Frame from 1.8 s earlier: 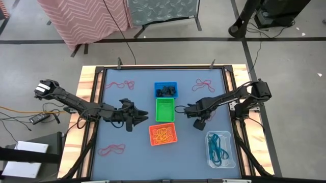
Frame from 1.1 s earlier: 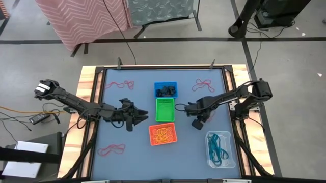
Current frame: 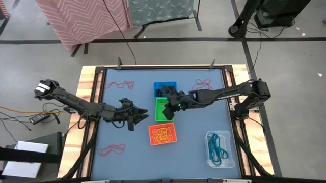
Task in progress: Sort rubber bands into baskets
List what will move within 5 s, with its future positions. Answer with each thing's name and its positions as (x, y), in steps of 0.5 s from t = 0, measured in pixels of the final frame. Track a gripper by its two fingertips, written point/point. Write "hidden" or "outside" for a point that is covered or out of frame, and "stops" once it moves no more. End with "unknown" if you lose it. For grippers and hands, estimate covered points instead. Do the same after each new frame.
red rubber band: (165, 106) hidden (165, 116) stops
red rubber band: (201, 85) (201, 85) hidden (201, 85) (201, 85) (196, 84) (188, 84) (179, 83) hidden (165, 106) (165, 107)
robot's left gripper: (148, 111)/(149, 116) (148, 111)/(149, 116) (148, 112)/(149, 117) (149, 110)/(149, 114) (149, 85)/(151, 87) (149, 83)/(150, 85) (148, 80)/(149, 83) stops
robot's right gripper: (165, 106)/(165, 106) (164, 110)/(167, 107) (184, 95)/(192, 92) (190, 87)/(197, 87) (189, 91)/(195, 89) (190, 92)/(192, 91) (190, 85)/(190, 85) (176, 84)/(176, 84) (165, 101)/(165, 101) (168, 102)/(168, 102) (164, 104)/(168, 101)

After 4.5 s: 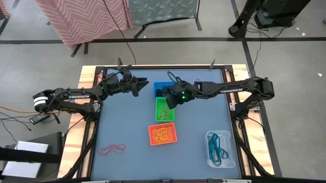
red rubber band: (205, 85) (205, 85) (205, 85) (205, 85) (205, 85) (205, 85) (204, 84) hidden (165, 110) stops
robot's right gripper: (168, 102)/(168, 102) (164, 104)/(168, 101) (197, 85)/(204, 83) (204, 86)/(212, 86) (206, 89)/(214, 88) (207, 91)/(212, 90) (205, 89)/(205, 89) (186, 90)/(187, 90) (166, 117)/(166, 117) (166, 108)/(166, 108) (165, 108)/(165, 108)

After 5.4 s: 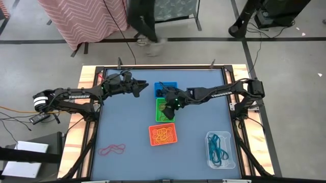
red rubber band: hidden hidden hidden hidden (130, 84) hidden (167, 110) stops
robot's left gripper: (147, 82)/(149, 84) (136, 82)/(139, 84) (132, 87)/(135, 90) (131, 88)/(135, 92) (134, 90)/(135, 90) (144, 81)/(144, 81) (171, 103)/(171, 103) (163, 112)/(163, 112) (165, 110)/(166, 113) (140, 90)/(143, 96) (121, 84)/(126, 87)
robot's right gripper: (162, 112)/(165, 106) (157, 101)/(162, 93) (163, 85)/(167, 78) (165, 83)/(170, 76) (164, 87)/(168, 80) (171, 76)/(175, 69) (181, 63)/(188, 57) (180, 68)/(187, 62) (180, 69)/(186, 62) (179, 69)/(186, 63) (178, 73)/(184, 68)

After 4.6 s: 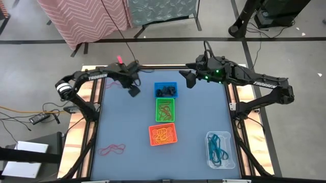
red rubber band: (115, 85) (115, 85) (115, 86) (138, 97) (165, 110) (169, 112) (167, 110) stops
robot's left gripper: (131, 87)/(135, 92) (119, 84)/(124, 88) (120, 90)/(121, 91) (136, 85)/(136, 85) (168, 104)/(168, 104) (171, 100)/(171, 100) (166, 105)/(166, 105) (165, 110)/(167, 114) (144, 135)/(144, 143) (126, 143)/(128, 150) (126, 145)/(130, 148)
robot's right gripper: (179, 71)/(186, 65) (177, 73)/(184, 68) (177, 73)/(183, 68) (177, 73)/(183, 67) (178, 70)/(184, 64) (178, 71)/(185, 64) (179, 72)/(185, 65) (175, 80)/(180, 73) (173, 98)/(176, 91) (167, 110)/(171, 102) (166, 111)/(170, 103)

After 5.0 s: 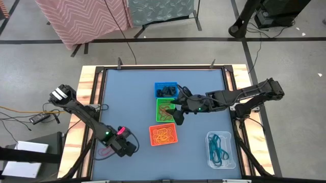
red rubber band: (113, 149) (113, 149) (112, 149) (120, 138) (163, 109) (167, 109) hidden hidden (167, 110) stops
robot's left gripper: (126, 145)/(130, 148) (125, 147)/(129, 150) (123, 150)/(123, 150) (135, 136)/(135, 136) (165, 98)/(165, 98) (168, 102)/(168, 102) (175, 112)/(175, 112) (177, 111)/(177, 111) (166, 106)/(166, 106) (167, 109)/(168, 110) (152, 121)/(154, 127)
robot's right gripper: (166, 111)/(170, 103) (166, 111)/(171, 102) (167, 111)/(171, 102) (165, 110)/(169, 102) (171, 105)/(173, 96) (173, 104)/(175, 94) stops

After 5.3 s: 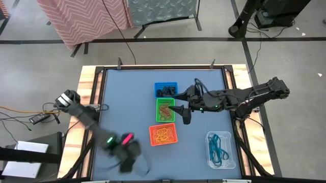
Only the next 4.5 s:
red rubber band: (111, 151) hidden hidden hidden (141, 114) (158, 101) (168, 101) (166, 110) stops
robot's left gripper: (136, 150)/(136, 158) (117, 155)/(117, 162) (120, 149)/(120, 156) (121, 152)/(121, 156) (131, 135)/(131, 135) (153, 95)/(153, 95) (170, 86)/(170, 86) (172, 98)/(172, 98) (167, 106)/(167, 106) (166, 104)/(169, 109)

